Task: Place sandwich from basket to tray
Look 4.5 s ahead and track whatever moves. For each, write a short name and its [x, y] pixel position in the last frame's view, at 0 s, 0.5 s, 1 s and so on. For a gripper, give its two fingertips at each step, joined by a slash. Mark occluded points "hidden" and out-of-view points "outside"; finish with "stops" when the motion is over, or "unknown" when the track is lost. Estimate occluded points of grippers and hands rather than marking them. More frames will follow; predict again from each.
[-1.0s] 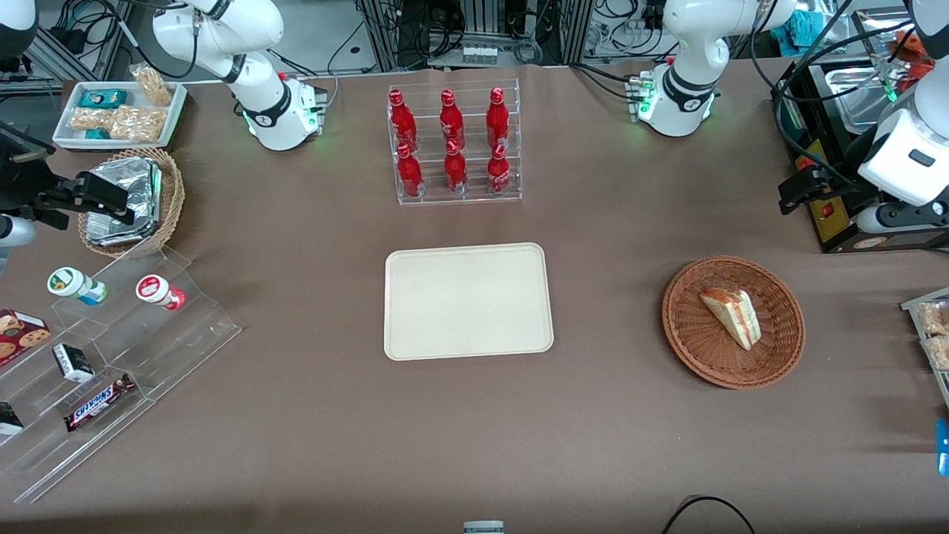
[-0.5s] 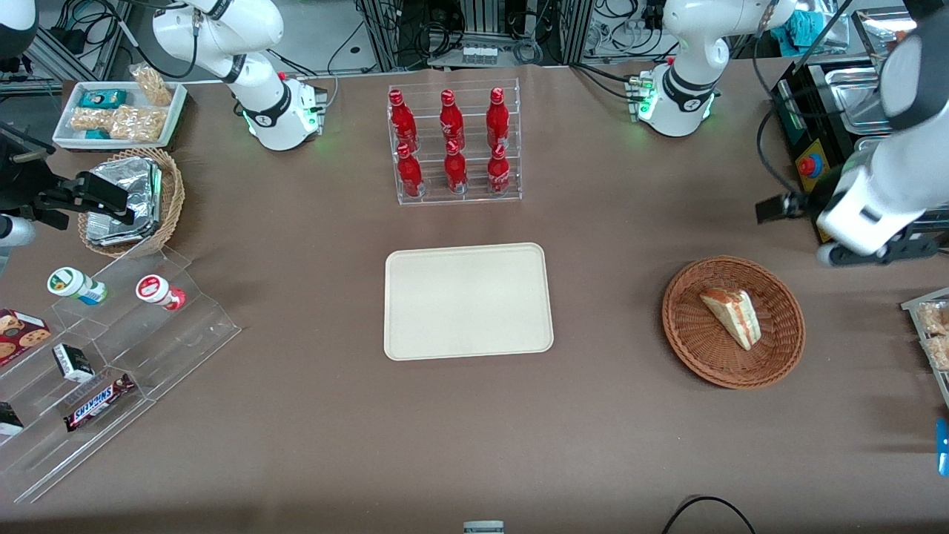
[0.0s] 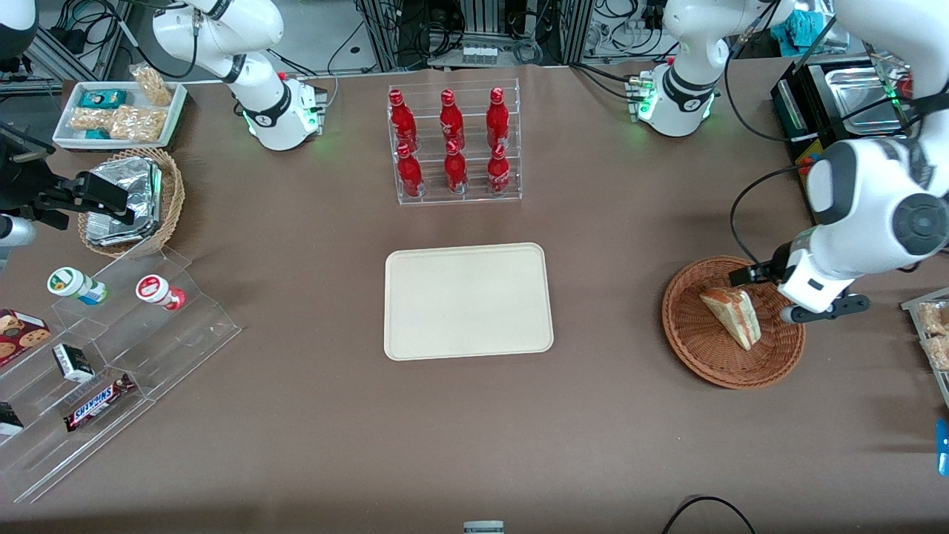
triangular sandwich: [734, 316] [734, 316] [704, 314] [674, 312] [623, 307] [555, 304] [487, 301] [464, 300] stops
gripper: [735, 280]/[778, 271] [727, 306]/[757, 284] [720, 310]/[737, 294] [725, 294]/[732, 290] [615, 280]/[622, 279] [498, 282]/[505, 281] [462, 283]/[468, 282] [447, 283]/[472, 280] [492, 287]/[534, 275] [616, 270]/[664, 266]

